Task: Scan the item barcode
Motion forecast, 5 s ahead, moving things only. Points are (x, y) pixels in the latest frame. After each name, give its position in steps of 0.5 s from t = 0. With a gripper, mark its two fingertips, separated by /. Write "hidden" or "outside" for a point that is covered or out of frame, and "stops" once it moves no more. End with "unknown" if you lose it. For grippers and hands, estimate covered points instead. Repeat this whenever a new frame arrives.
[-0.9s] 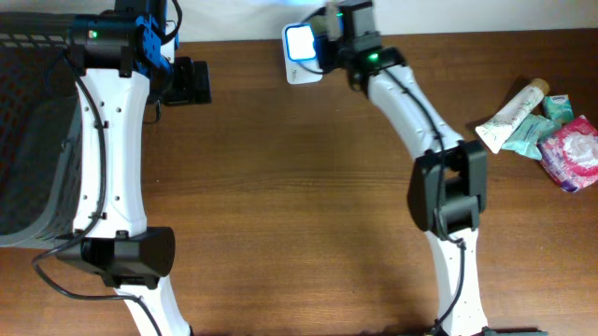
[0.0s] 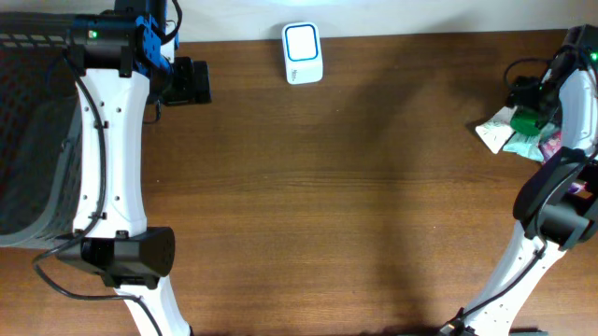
robot's left gripper: (149, 100)/(203, 95) (149, 100)/(203, 95) (149, 100)/(203, 95) (149, 100)/(203, 95) (150, 100)/(204, 95) (150, 100)/(204, 95) (150, 100)/(204, 95) (150, 100)/(204, 95) (192, 123)/(241, 123) (209, 189)/(254, 196) (202, 203)/(248, 212)
robot's right gripper: (513, 102)/(553, 117) (524, 80)/(572, 112) (452, 199)/(507, 216) (448, 197)/(502, 214) (420, 215)/(470, 207) (412, 202)/(460, 192) (417, 203)/(465, 198) stops

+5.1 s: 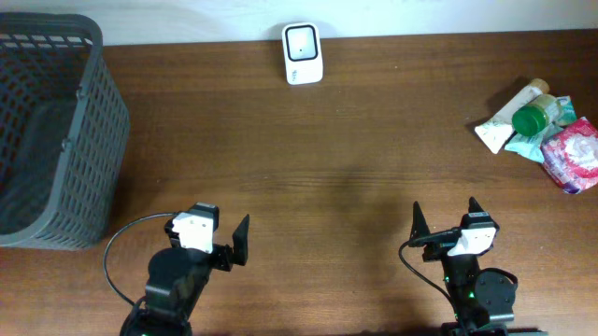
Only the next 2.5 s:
robot's left gripper: (200, 206)/(246, 216) (176, 207)/(225, 212) (163, 210)/(214, 213) (157, 212)/(207, 211) stops

